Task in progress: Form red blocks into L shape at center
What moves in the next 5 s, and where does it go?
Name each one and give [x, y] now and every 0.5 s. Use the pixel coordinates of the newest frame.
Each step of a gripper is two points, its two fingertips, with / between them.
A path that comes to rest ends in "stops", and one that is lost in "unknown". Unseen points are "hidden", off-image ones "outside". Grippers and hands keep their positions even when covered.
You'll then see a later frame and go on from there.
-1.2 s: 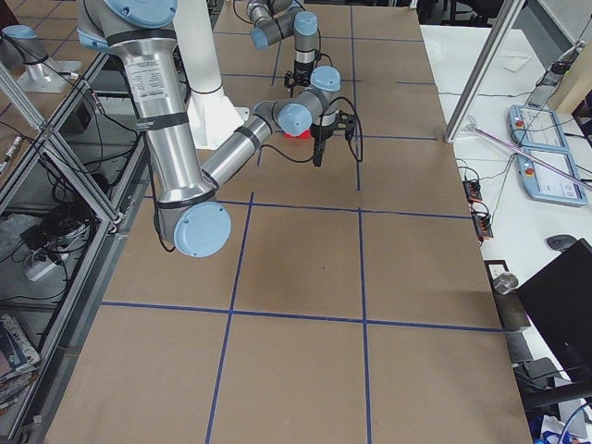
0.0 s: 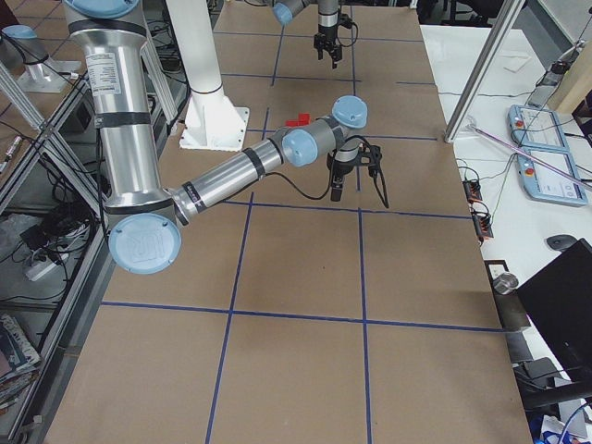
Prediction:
robot's left gripper: [319, 61]/[332, 69] [326, 46]/[335, 57] [332, 31]/[338, 42] [340, 12]/[343, 23] outside/[342, 7] outside outside outside stops
robot's right gripper: [337, 176]/[334, 199] [338, 190]/[336, 215] [342, 206]/[341, 233] [344, 230]/[341, 259] [342, 242]/[339, 271] [337, 250]/[334, 280] [334, 255]/[331, 286] [331, 257]/[328, 288] [326, 260]/[323, 291] [320, 261]/[316, 291] [315, 260]/[311, 290]

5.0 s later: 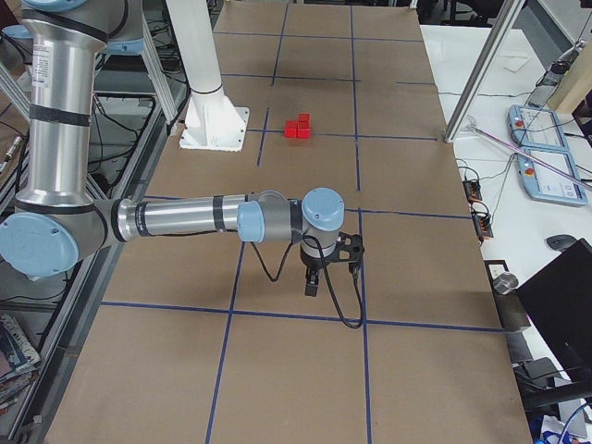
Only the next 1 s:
robot's right gripper: [315, 260]/[311, 290] [308, 266]/[303, 296] [305, 268]/[299, 299]

